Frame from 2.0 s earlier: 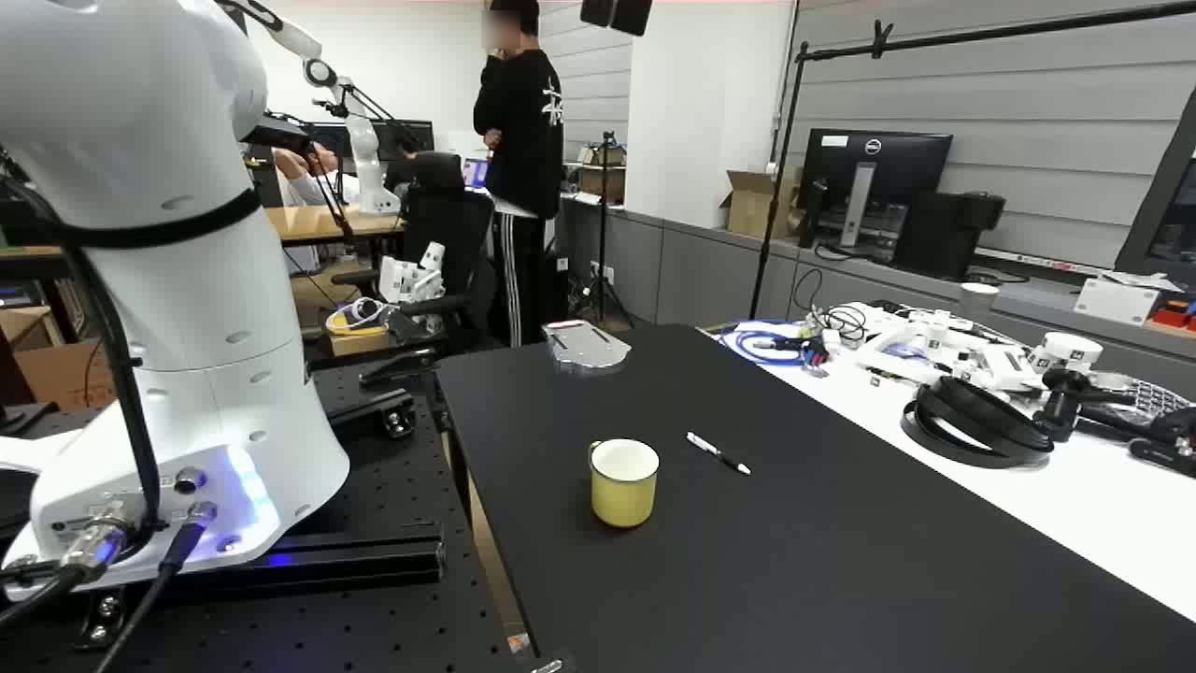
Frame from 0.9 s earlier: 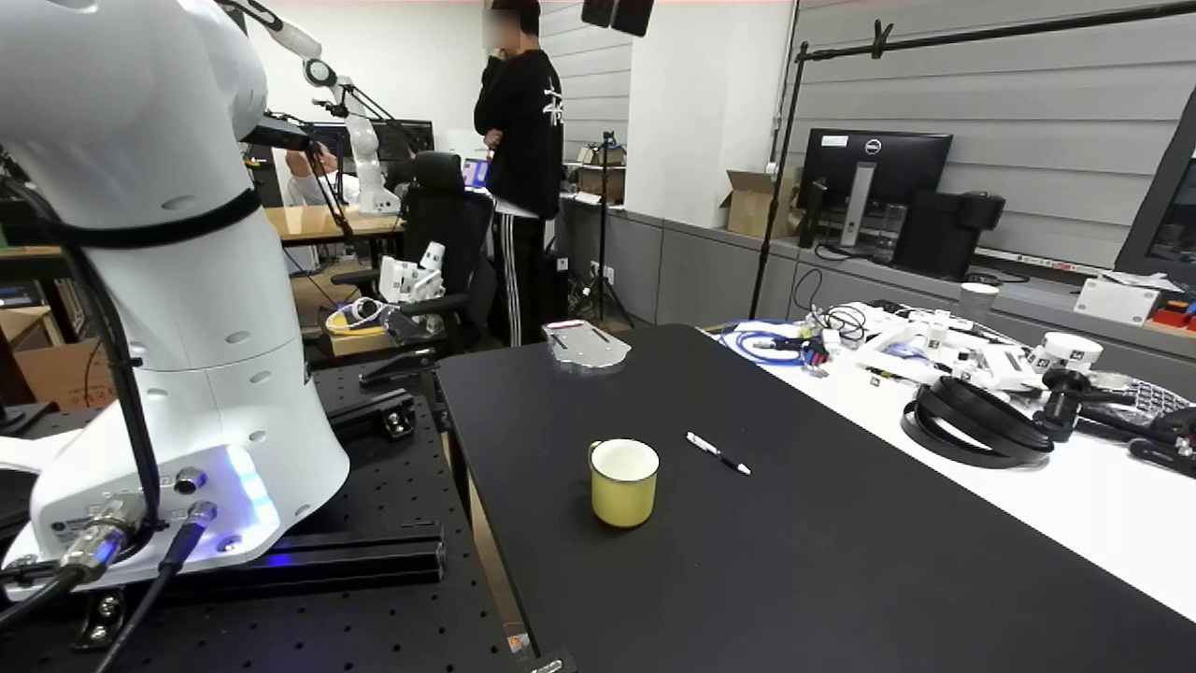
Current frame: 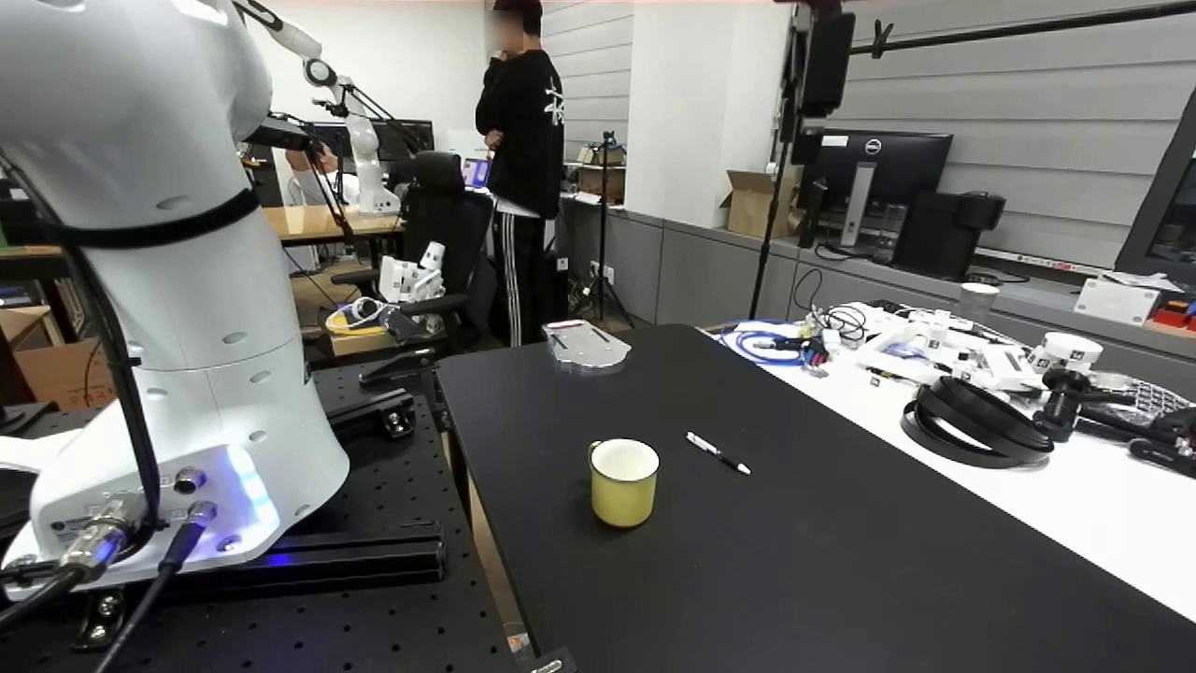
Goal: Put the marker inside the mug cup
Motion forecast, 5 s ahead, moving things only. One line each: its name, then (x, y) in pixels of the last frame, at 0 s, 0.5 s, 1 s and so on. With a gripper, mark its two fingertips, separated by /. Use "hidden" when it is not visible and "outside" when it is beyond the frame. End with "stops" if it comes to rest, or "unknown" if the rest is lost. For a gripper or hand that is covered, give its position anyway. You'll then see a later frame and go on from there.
gripper: (808, 162)/(794, 142) (842, 221)/(852, 201) (761, 239)/(785, 226) (744, 233)/(766, 219) (743, 234)/(766, 219) (748, 268)/(768, 250) (764, 321)/(786, 304) (748, 360)/(771, 346) (730, 387)/(753, 373) (720, 408)/(743, 393) (711, 429)/(733, 413)

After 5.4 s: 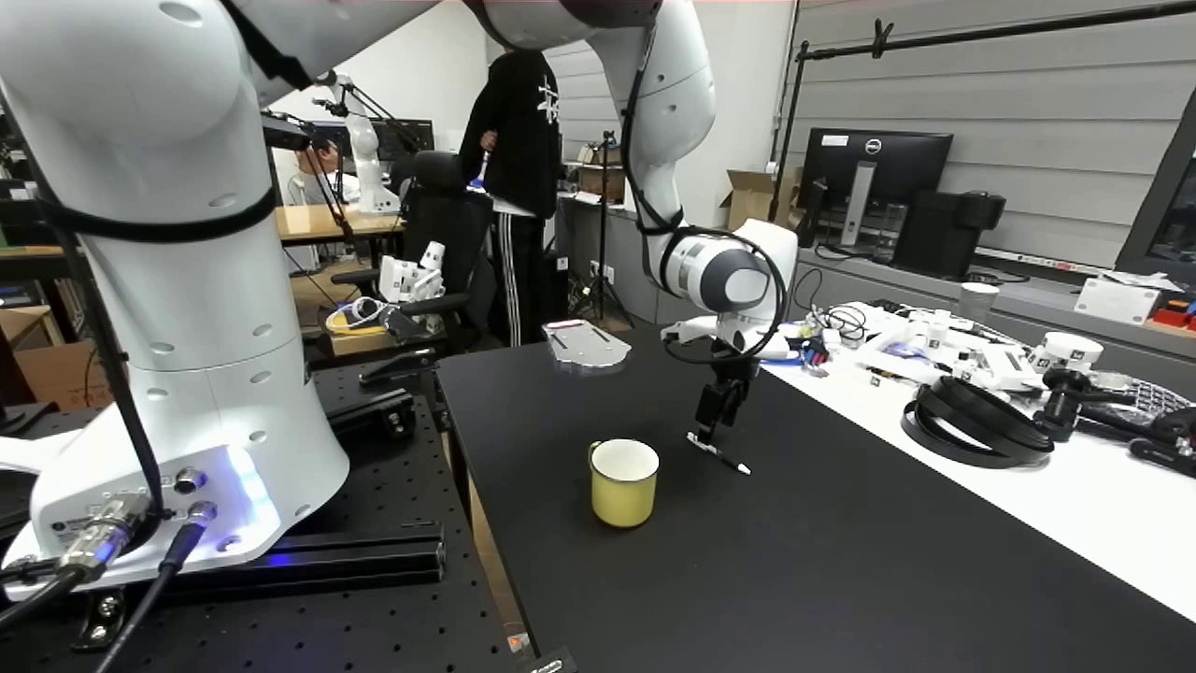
black and white marker: (718, 452) (718, 452) (718, 452) (715, 458) (728, 453) (737, 419) (726, 378) (695, 347) (657, 325) (635, 344) (627, 379)
gripper: (706, 441)/(727, 424) (702, 459)/(723, 440) (707, 465)/(722, 450) (716, 462)/(720, 457) (727, 464)/(731, 461) (742, 427)/(746, 425) (730, 379)/(734, 379) (695, 353)/(699, 353) (654, 334)/(658, 335) (632, 351)/(636, 352) (622, 385)/(627, 386)

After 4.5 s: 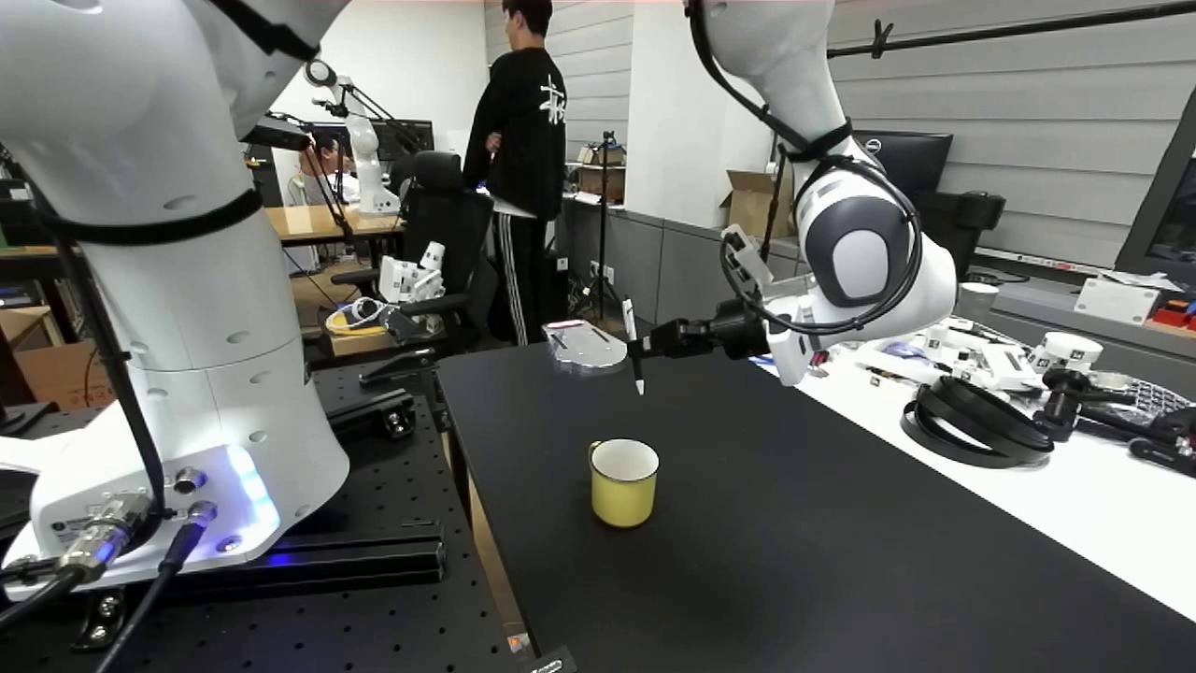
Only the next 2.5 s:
black and white marker: (634, 346) (626, 381) (626, 413) (624, 431) (613, 458) (623, 456)
gripper: (631, 353)/(635, 354) (622, 388)/(627, 389) (624, 421)/(629, 421) (620, 438)/(626, 437) (617, 442)/(632, 440) (640, 415)/(669, 407)

